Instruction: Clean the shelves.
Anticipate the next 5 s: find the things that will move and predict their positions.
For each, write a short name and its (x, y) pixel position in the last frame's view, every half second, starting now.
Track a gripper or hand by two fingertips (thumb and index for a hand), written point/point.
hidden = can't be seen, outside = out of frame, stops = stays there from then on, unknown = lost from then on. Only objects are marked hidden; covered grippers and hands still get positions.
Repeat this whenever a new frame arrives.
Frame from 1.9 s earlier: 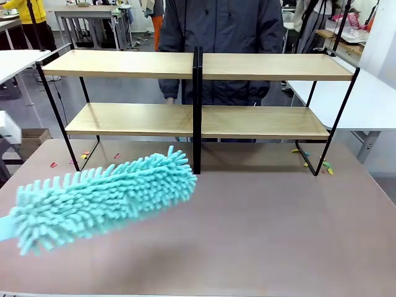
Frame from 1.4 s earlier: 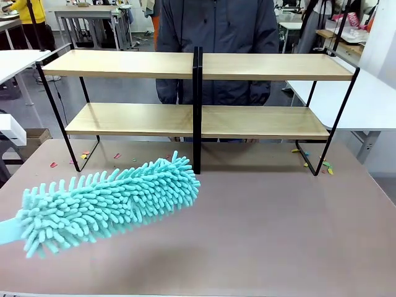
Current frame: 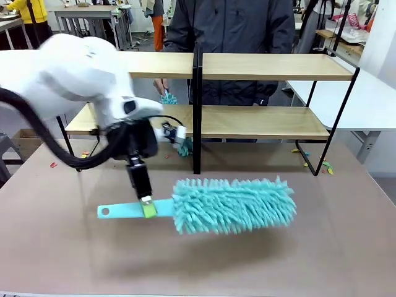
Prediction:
teal microfiber duster with flat handle: (210, 207) (228, 196) (245, 185) (258, 177) (256, 178) (256, 175) (264, 168) (282, 161) (295, 160) (311, 156) (314, 156)
teal fluffy duster: (176, 123) hidden hidden hidden hidden (120, 123) (150, 122) (183, 127) hidden hidden hidden
yellow paper scrap: (84, 156) hidden hidden hidden hidden hidden (52, 158) hidden hidden hidden hidden
hand on the left: (166, 88)/(162, 94) outside outside outside outside (141, 103)/(134, 103) (157, 102)/(152, 103) outside outside outside outside
robot's left gripper: (147, 216)/(146, 216) (164, 218)/(164, 218) (230, 210)/(227, 211) (243, 202)/(240, 202) (245, 209)/(241, 208) (253, 210)/(249, 210) (264, 193)/(259, 193) (288, 192)/(284, 192) (301, 192)/(296, 192) (316, 191)/(312, 191) (316, 185)/(312, 185)

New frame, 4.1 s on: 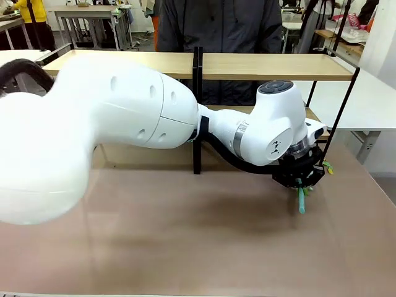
teal microfiber duster with flat handle: (298, 160) (314, 155) (314, 156) (293, 179) (248, 163) (204, 147) (174, 137) (156, 130) (107, 96) (58, 62) (18, 34)
robot's left gripper: (304, 193)/(300, 193) (318, 189)/(313, 189) (314, 185)/(310, 185) (289, 206)/(285, 205) (245, 234)/(240, 233) (196, 222)/(192, 221) (122, 169)/(119, 168) (137, 179)/(133, 178) (117, 169)/(114, 168) outside outside

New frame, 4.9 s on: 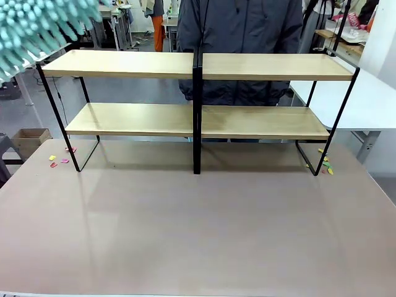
teal microfiber duster with flat handle: (19, 34) (15, 32) (12, 30) (18, 53) (33, 113) (48, 172) (71, 197) (84, 207) (82, 213) (82, 215) (83, 217)
robot's left gripper: outside outside outside outside outside outside outside (4, 224)/(10, 225) (2, 212)/(10, 213) outside (20, 106)/(34, 120)
robot's right gripper: outside outside outside outside (391, 71)/outside (336, 173)/(345, 158) (350, 189)/(353, 173) (345, 186)/(350, 170) stops

